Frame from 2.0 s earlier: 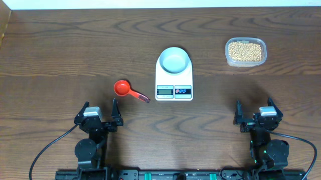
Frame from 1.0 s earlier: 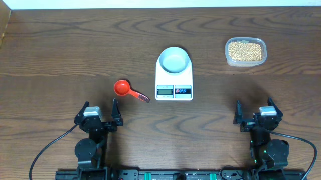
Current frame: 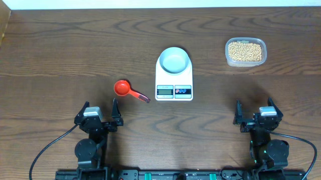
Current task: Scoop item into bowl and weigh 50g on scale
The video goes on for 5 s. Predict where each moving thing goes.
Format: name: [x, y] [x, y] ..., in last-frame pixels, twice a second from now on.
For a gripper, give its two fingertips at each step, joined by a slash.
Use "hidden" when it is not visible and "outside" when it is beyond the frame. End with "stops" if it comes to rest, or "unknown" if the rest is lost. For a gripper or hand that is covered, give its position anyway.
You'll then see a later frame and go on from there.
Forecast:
robot's left gripper: [89, 102]/[115, 101] [89, 102]/[115, 101] [88, 102]/[114, 100] [88, 102]/[114, 100] [85, 94]/[111, 91] [81, 75]/[109, 72] [78, 68]/[105, 62] [85, 80]/[110, 72] [90, 81]/[113, 71] [94, 93]/[112, 77] [99, 97]/[115, 81]

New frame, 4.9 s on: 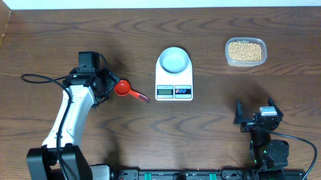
red measuring scoop: [130, 91] [130, 91] [130, 91] [130, 91] [130, 91] [129, 91] [129, 92] [131, 90] [128, 79] [119, 58] [114, 47]
robot's left gripper: [98, 97]/[113, 80] [108, 98]/[120, 86] [112, 99]/[119, 89] [117, 96]/[122, 90] [118, 94]/[121, 89] [118, 95]/[121, 91] [119, 94]/[119, 94] [122, 91]/[123, 90] [115, 79]/[116, 78] [107, 61]/[107, 61] [104, 51]/[104, 50]

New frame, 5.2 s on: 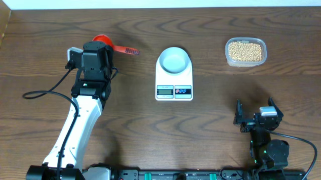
red measuring scoop: [112, 46] [111, 46] [111, 48] [120, 51] [129, 54] [145, 58] [161, 62] [167, 64] [171, 64] stops
robot's left gripper: [101, 50]/[101, 50] [101, 51]/[101, 51] [101, 52]/[101, 51] [110, 57]/[110, 56] [121, 58]/[121, 57] [141, 62]/[141, 61] [152, 64]/[153, 64] [160, 66]/[161, 66] [163, 65]/[164, 65] stops
robot's right gripper: [238, 101]/[267, 99] [241, 98]/[271, 97] [239, 91]/[268, 88] [226, 70]/[250, 67] [203, 72]/[216, 64] [194, 77]/[205, 68] [181, 81]/[190, 72] [181, 79]/[187, 74] [183, 76]/[185, 74] stops

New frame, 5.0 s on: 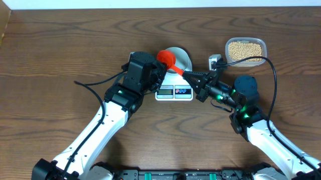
red measuring scoop: [173, 64] [177, 63] [190, 58] [204, 53] [216, 48] [219, 44] [218, 46] [223, 54] [239, 57] [241, 53] [240, 53]
robot's left gripper: [165, 65]/[166, 64] [164, 70]/[168, 60] [162, 72]/[168, 57] [153, 75]/[160, 57] [147, 83]/[154, 65] [145, 83]/[155, 66] [151, 74]/[156, 71] [153, 75]/[153, 74] [162, 78]/[163, 78] [172, 92]/[173, 92] [175, 89]/[176, 89]
robot's right gripper: [184, 74]/[184, 74] [187, 73]/[187, 73] [196, 67]/[196, 67] [212, 63]/[212, 63] [222, 57]/[222, 57] [225, 50]/[225, 50] [222, 54]/[222, 54] [232, 61]/[232, 61] [248, 65]/[248, 65] [249, 61]/[249, 61] [249, 61]/[249, 61]

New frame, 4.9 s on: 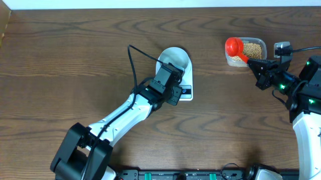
red measuring scoop: [240, 53] [240, 53] [240, 53] [240, 53] [240, 53] [240, 53] [241, 53] [242, 50] [244, 45] [251, 40] [251, 40]
robot's right gripper: [249, 61]/[249, 61] [249, 61]/[249, 61] [249, 61]/[249, 61] [249, 61]/[249, 61] [249, 61]/[249, 61] [249, 61]/[249, 61] [249, 61]/[249, 61] [250, 57]/[250, 57] [252, 54]/[252, 54] [258, 50]/[258, 50] [259, 50]/[259, 50]

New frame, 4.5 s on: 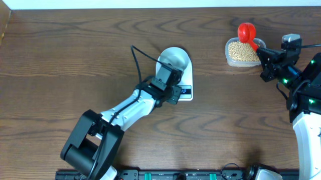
red measuring scoop: [251, 40] [251, 40] [252, 40] [252, 40] [252, 40] [252, 40] [252, 39] [253, 38] [252, 38] [252, 37] [245, 39]
robot's left gripper: [175, 90]/[176, 90] [179, 91]/[179, 91] [179, 90]/[180, 90] [180, 89]/[180, 89] [179, 90]/[179, 91] [177, 90]/[178, 90] [161, 97]/[162, 97] [143, 89]/[165, 99] [146, 97]/[161, 116] [149, 88]/[162, 108] [148, 87]/[162, 107]

